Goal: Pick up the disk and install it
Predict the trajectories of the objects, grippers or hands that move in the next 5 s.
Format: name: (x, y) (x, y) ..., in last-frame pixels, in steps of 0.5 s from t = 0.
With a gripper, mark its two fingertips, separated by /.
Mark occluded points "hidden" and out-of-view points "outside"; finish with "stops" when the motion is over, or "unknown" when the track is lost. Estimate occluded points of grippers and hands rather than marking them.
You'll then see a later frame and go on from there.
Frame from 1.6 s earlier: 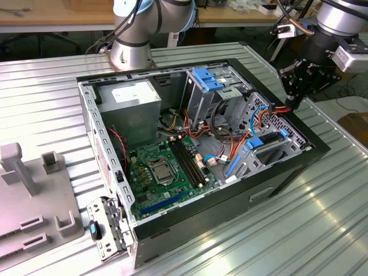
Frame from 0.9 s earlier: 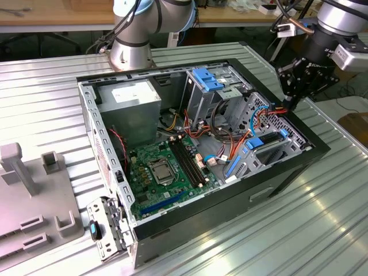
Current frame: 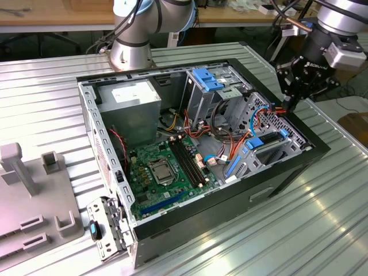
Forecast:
SATA power cable connector: (287, 110) (287, 111) (286, 112) (285, 112) (284, 113) (284, 113) (283, 113) stops

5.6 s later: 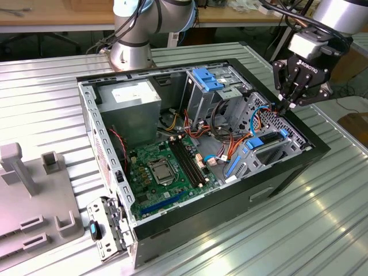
SATA power cable connector: (279, 114) (279, 114) (278, 115) (277, 116) (276, 119) (276, 122) (276, 124) (275, 127) stops
gripper: (282, 109)/(285, 111) (282, 109)/(284, 111) (281, 110)/(283, 112) (280, 111)/(282, 113) (280, 112)/(282, 114) (281, 114)/(283, 116) (277, 118)/(279, 120) (279, 122)/(281, 124) (276, 123)/(278, 125) stops

